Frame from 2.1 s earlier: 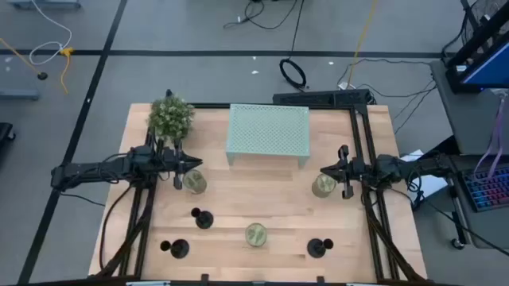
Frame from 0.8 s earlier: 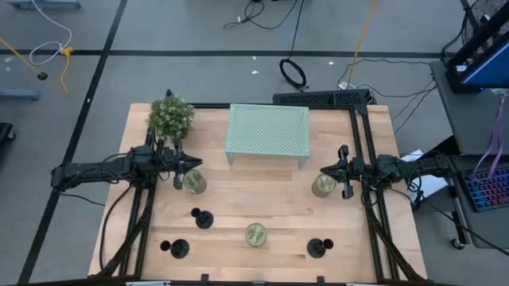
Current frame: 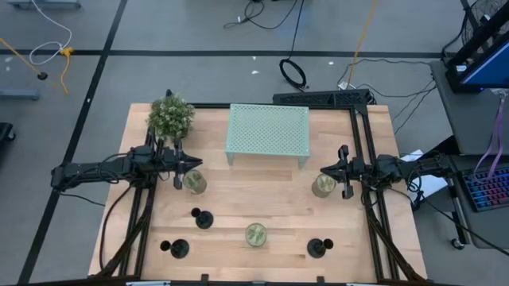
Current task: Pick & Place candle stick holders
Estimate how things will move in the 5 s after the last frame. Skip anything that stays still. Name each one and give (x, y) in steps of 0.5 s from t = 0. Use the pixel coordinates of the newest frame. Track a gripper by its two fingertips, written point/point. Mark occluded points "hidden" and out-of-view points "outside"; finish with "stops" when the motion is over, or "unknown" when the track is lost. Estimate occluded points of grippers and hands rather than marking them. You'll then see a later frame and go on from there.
robot's left gripper: (202, 161)/(203, 163) (202, 161)/(202, 163) (202, 161)/(203, 163) (202, 161)/(203, 163) (202, 161)/(203, 163) (202, 161)/(203, 163) (202, 161)/(203, 163) (202, 160)/(202, 162) (201, 170)/(200, 173) (204, 182)/(198, 194) (200, 201)/(191, 211)

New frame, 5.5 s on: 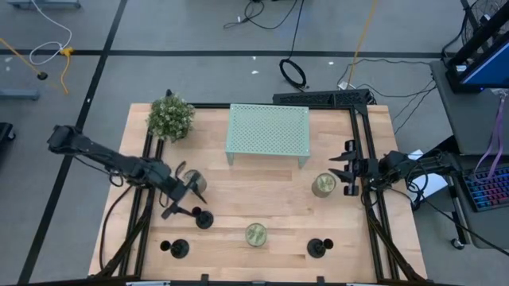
black candlestick holder: (202, 218) (212, 209) (221, 200) (231, 178) (241, 116) (241, 103) stops
robot's left gripper: (207, 205)/(197, 218) (209, 213)/(201, 223) (211, 218)/(211, 219) (237, 163)/(237, 164) (248, 103)/(248, 103) (244, 96)/(245, 96) (247, 99)/(248, 101) (240, 100)/(244, 106) (229, 98)/(234, 105) stops
robot's right gripper: (328, 170)/(328, 162) (328, 170)/(328, 162) (327, 171)/(327, 163) (325, 172)/(325, 164) (322, 174)/(322, 166) (321, 174)/(320, 167) (321, 175)/(320, 167) (324, 186)/(322, 176) (334, 211)/(323, 197) (341, 234)/(328, 223) (334, 251)/(321, 242)

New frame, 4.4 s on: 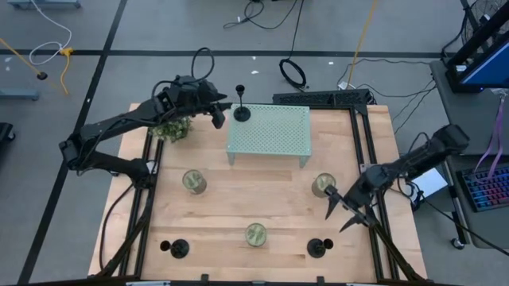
black candlestick holder: (320, 247) (320, 247) (320, 247) (313, 238) (290, 191) (286, 122) (300, 107) stops
robot's left gripper: (227, 96)/(231, 103) (227, 97)/(232, 103) (227, 97)/(232, 104) (227, 97)/(232, 104) (227, 97)/(232, 104) (229, 111)/(232, 119) (223, 123)/(226, 131) (193, 154)/(192, 163) (178, 190)/(174, 199) (178, 221)/(172, 228) (176, 236)/(169, 243)
robot's right gripper: (340, 231)/(327, 219) (337, 249)/(324, 239) (323, 256)/(312, 249) (314, 249)/(314, 249) (287, 185)/(287, 184) (284, 115)/(284, 115) (297, 102)/(298, 102) (296, 106)/(300, 102) (295, 114)/(302, 105) (298, 113)/(305, 104) (299, 115)/(306, 105)

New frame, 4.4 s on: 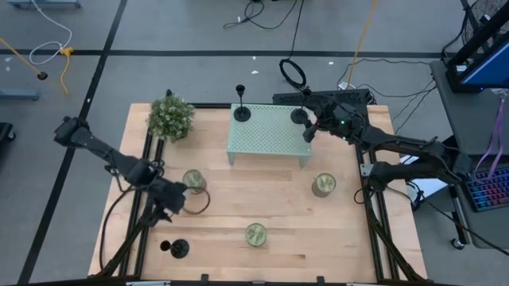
black candlestick holder: (176, 248) (176, 247) (176, 247) (180, 243) (201, 226) (222, 209) (239, 183) (253, 152) (267, 121) (270, 113) (270, 110)
robot's left gripper: (178, 215)/(172, 222) (176, 234)/(168, 241) (179, 244)/(171, 251) (190, 245)/(183, 253) (186, 252)/(185, 253) (221, 230)/(221, 230) (259, 173)/(258, 174) (273, 127)/(273, 127) (274, 109)/(274, 109) (278, 108)/(279, 108) (274, 104)/(275, 105)
robot's right gripper: (298, 114)/(305, 105) (299, 113)/(306, 104) (301, 120)/(308, 111) (298, 125)/(305, 115) (297, 129)/(303, 120) (295, 133)/(300, 123) (293, 137)/(298, 127) (293, 143)/(297, 134) (294, 148)/(298, 138) stops

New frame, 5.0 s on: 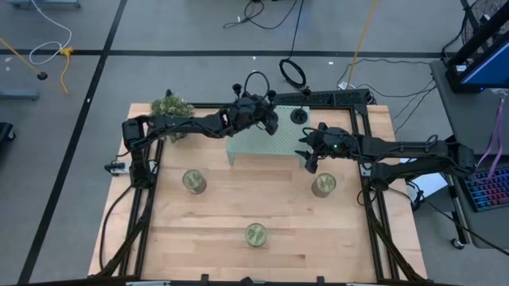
robot's left gripper: (274, 104)/(275, 105) (276, 107)/(279, 110) (270, 108)/(273, 111) (267, 116)/(270, 119) (251, 128)/(254, 132) (218, 154)/(219, 159) (199, 177)/(201, 181) (195, 182)/(197, 185) (200, 182)/(202, 186) (200, 184)/(201, 186) (223, 185)/(223, 185)
robot's right gripper: (295, 149)/(299, 139) (296, 150)/(300, 141) (296, 150)/(300, 141) (297, 156)/(300, 146) (297, 164)/(299, 154) (298, 155)/(301, 145) (300, 160)/(303, 149) (299, 163)/(302, 152) stops

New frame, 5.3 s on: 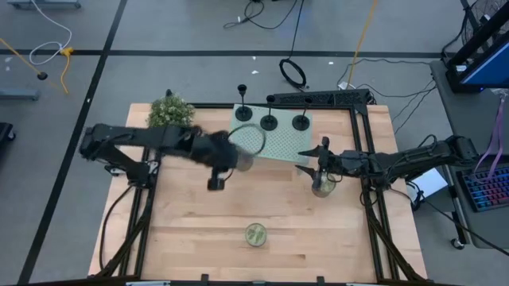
green candle in glass jar: (240, 159) (240, 148) (241, 137) (240, 130) (239, 135) stops
green candle in glass jar: (324, 185) (324, 185) (324, 185) (324, 185) (324, 185) (324, 185) (324, 185) (324, 185) (324, 184) (307, 182) (289, 153)
robot's left gripper: (236, 166)/(236, 166) (239, 143)/(239, 143) (241, 138)/(241, 139) (240, 134)/(240, 137) (242, 139)/(242, 145) (238, 140)/(238, 147) (226, 154)/(225, 161) (234, 171)/(234, 178) (234, 174)/(234, 181) stops
robot's right gripper: (296, 164)/(298, 153) (296, 164)/(298, 153) (295, 166)/(298, 155) (295, 165)/(297, 154) (295, 165)/(297, 154) (297, 168)/(298, 156) (307, 186)/(307, 175) (328, 193)/(328, 183) (329, 190)/(329, 189) (312, 193)/(312, 193) (291, 162)/(291, 162)

